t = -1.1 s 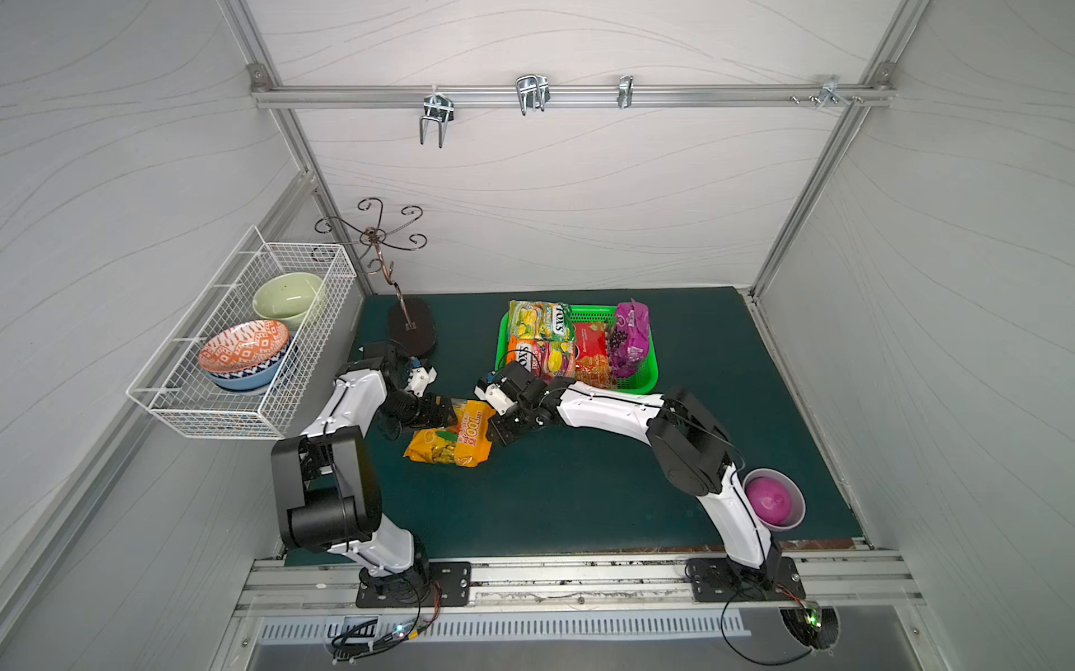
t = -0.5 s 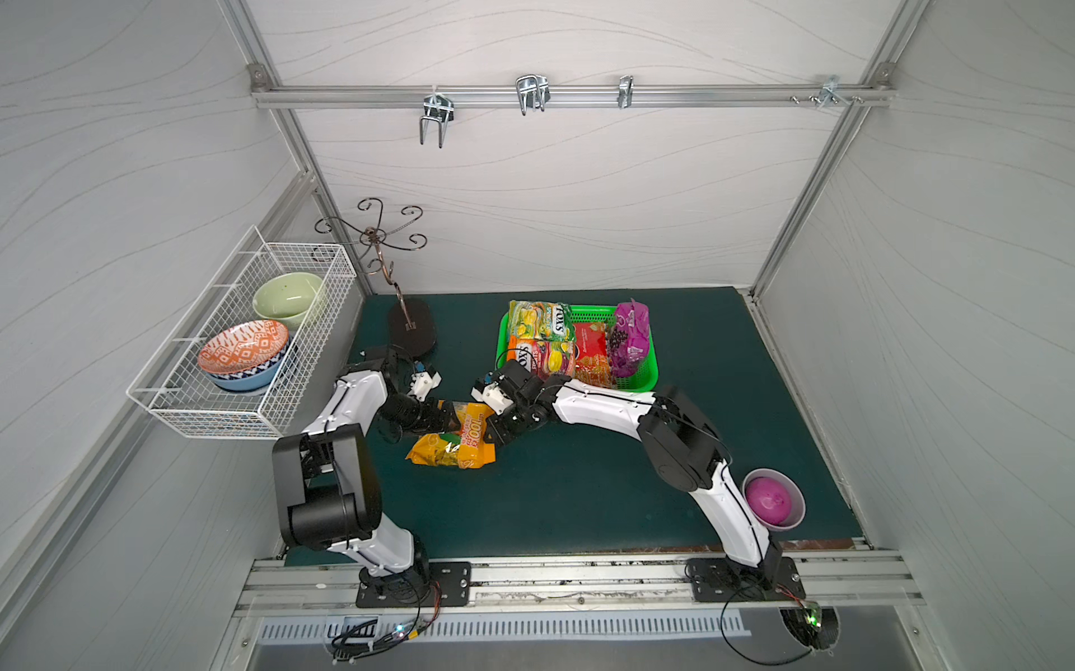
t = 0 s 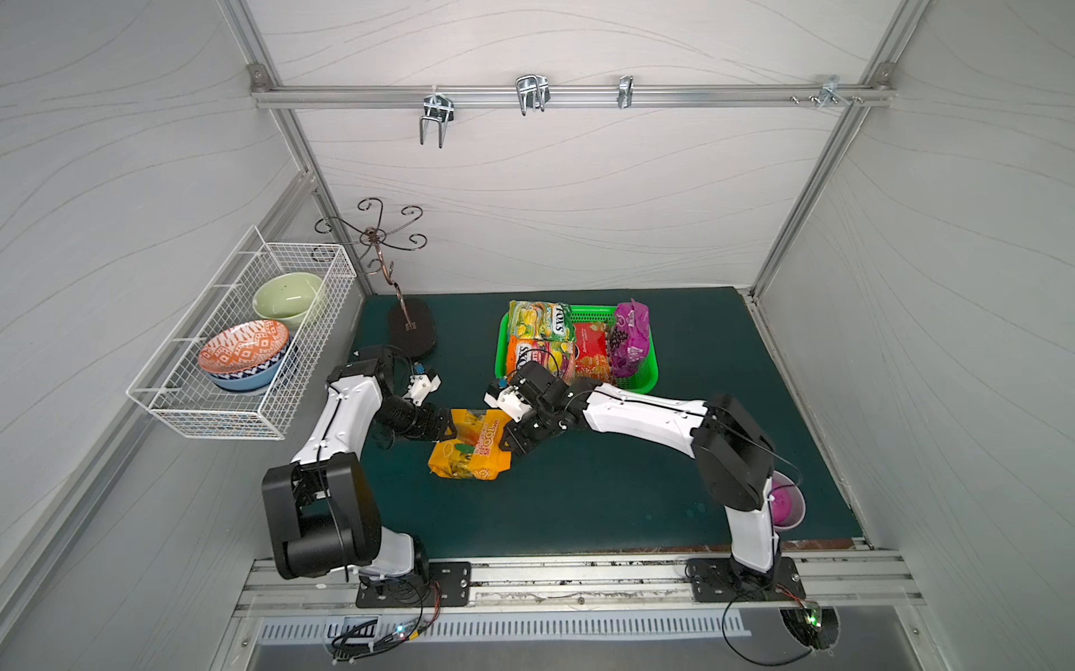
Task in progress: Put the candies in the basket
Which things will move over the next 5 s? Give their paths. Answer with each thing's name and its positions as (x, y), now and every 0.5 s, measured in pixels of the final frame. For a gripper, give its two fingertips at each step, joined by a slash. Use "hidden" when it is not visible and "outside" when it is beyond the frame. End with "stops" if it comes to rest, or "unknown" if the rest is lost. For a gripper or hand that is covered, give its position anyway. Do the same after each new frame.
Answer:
yellow-orange candy bag: (472, 445) (524, 421) (584, 356) (610, 352) (614, 345) (604, 334) (594, 323) (584, 312) (583, 309) (596, 304) (593, 302)
left gripper: (452, 438)/(455, 429) (459, 428)/(462, 418) (475, 428)/(479, 418) (483, 431)/(487, 421) stops
right gripper: (501, 441)/(506, 448) (522, 414)/(526, 419) (590, 342)/(591, 347) (617, 330)/(619, 335) (619, 313)/(621, 318) (604, 302)/(606, 307) (588, 296)/(591, 301) (573, 290)/(576, 295) (583, 283)/(586, 289) (601, 282)/(605, 287) (590, 277)/(593, 282)

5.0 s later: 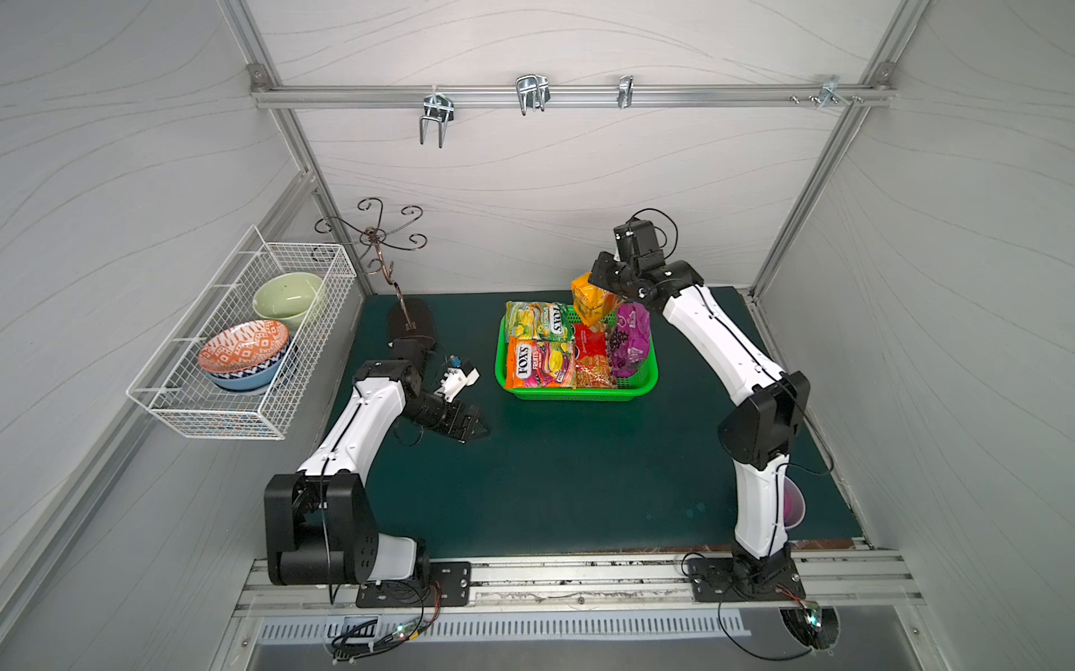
yellow-orange candy bag: (593, 302) (592, 318) (592, 328) (594, 333) stops
left gripper: (485, 436)/(490, 426) (485, 437)/(490, 427) (486, 432)/(491, 422) (483, 423)/(488, 413) (471, 421)/(474, 400) (465, 423)/(465, 396) stops
right gripper: (590, 277)/(593, 282) (582, 305)/(586, 311) (583, 322)/(588, 333) (588, 334)/(594, 352) (650, 347)/(652, 370) (694, 378)/(693, 402) (693, 380)/(691, 404) (688, 380)/(686, 403) (680, 383)/(679, 405) stops

